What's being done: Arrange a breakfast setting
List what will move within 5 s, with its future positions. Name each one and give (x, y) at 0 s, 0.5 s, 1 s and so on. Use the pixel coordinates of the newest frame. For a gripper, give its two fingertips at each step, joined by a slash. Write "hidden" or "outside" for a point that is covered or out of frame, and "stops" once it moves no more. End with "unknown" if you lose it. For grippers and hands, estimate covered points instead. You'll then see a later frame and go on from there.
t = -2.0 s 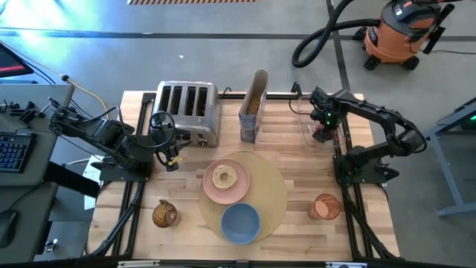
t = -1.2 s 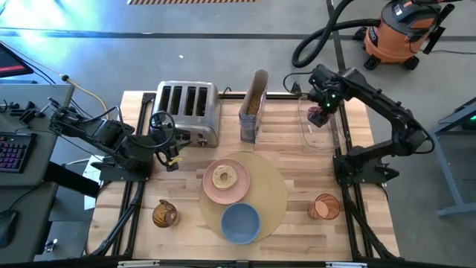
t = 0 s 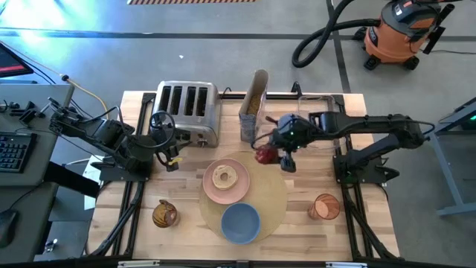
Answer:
red apple: (266, 154) (251, 172) (241, 185) (240, 187) (240, 185) (240, 183) (240, 180) stops
robot's left gripper: (190, 132)/(192, 141) (191, 136)/(193, 145) (191, 136)/(193, 145) (191, 136)/(193, 145) (191, 136)/(193, 145) (191, 136)/(193, 145) (191, 136)/(193, 145) (191, 136)/(193, 145) (191, 136)/(193, 145) (196, 141)/(198, 149) (202, 141)/(205, 150)
robot's right gripper: (269, 163)/(268, 148) (254, 180)/(248, 165) (247, 189)/(239, 176) (246, 191)/(237, 179) (246, 189)/(237, 177) (245, 187)/(237, 174) (246, 188)/(236, 173) (244, 182)/(236, 166) (245, 182)/(238, 165) (250, 183)/(244, 165) (257, 183)/(253, 165)

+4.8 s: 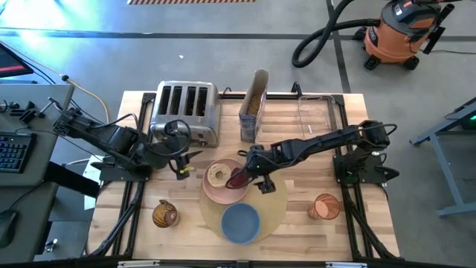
blue cereal box: (254, 107) (254, 107) (254, 107) (254, 107) (254, 107) (253, 107) (253, 107) (254, 106) (256, 105) (257, 103) (261, 100)
robot's left gripper: (200, 142)/(202, 150) (203, 141)/(205, 150) (204, 135)/(206, 143) (203, 134)/(206, 143) (193, 127)/(195, 136) (189, 127)/(191, 135) stops
robot's right gripper: (254, 184)/(250, 166) (260, 182)/(257, 163) (258, 170)/(263, 152) (251, 155)/(265, 143) (242, 149)/(258, 140) (240, 141)/(256, 137) (239, 136)/(256, 133) (241, 138)/(257, 135) (248, 140)/(264, 137) (245, 133)/(261, 130) (250, 129)/(267, 127)

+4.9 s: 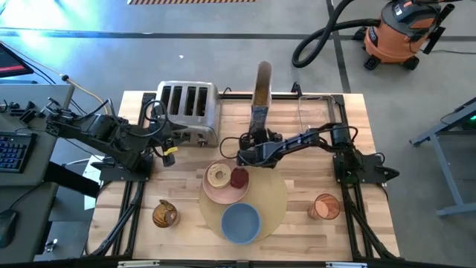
blue cereal box: (260, 100) (262, 100) (262, 100) (262, 101) (262, 102) (265, 104) (268, 106) (275, 108) stops
robot's right gripper: (250, 130)/(266, 129) (250, 127)/(267, 125) (253, 127)/(265, 126) (256, 128)/(264, 127) (259, 130)/(264, 129) (260, 131)/(263, 131) (266, 137)/(269, 135) (271, 138)/(274, 137) stops

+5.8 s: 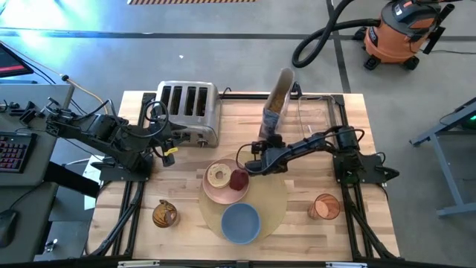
blue cereal box: (277, 106) (278, 105) (279, 103) (281, 102) (282, 99) stops
robot's right gripper: (270, 138)/(276, 138) (264, 138)/(276, 140) (262, 132)/(274, 135) (269, 132)/(281, 135) (275, 128)/(287, 131) (279, 126)/(291, 129) (280, 125)/(292, 127) (276, 125)/(289, 126) (276, 130)/(288, 131) (275, 135)/(287, 135) (271, 134)/(284, 133)

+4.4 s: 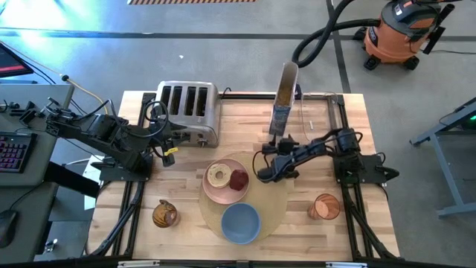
robot's right gripper: (275, 134)/(288, 134) (271, 134)/(284, 133) (270, 137)/(283, 135) (270, 140)/(283, 137) (267, 135)/(280, 134) (266, 134)/(283, 133) (268, 128)/(285, 128) (271, 122)/(288, 124) (274, 116)/(290, 119) (275, 116)/(287, 118) (272, 121)/(283, 122)

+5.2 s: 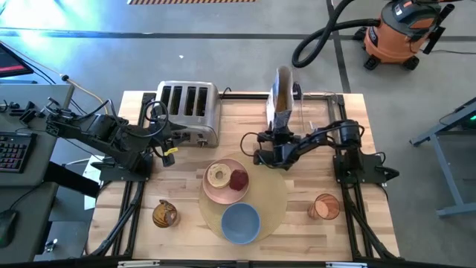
blue cereal box: (280, 103) (276, 107) (273, 112) (269, 117) (269, 134) (269, 152) (270, 165) (269, 174) (269, 179) stops
robot's right gripper: (271, 122)/(282, 123) (270, 123)/(282, 122) (274, 128)/(286, 124) (279, 138)/(290, 130) (282, 150)/(291, 140) (285, 159)/(291, 148) (290, 166)/(292, 153) (291, 167)/(290, 155) (291, 168)/(288, 158) (290, 167)/(287, 158) (288, 166)/(284, 159)

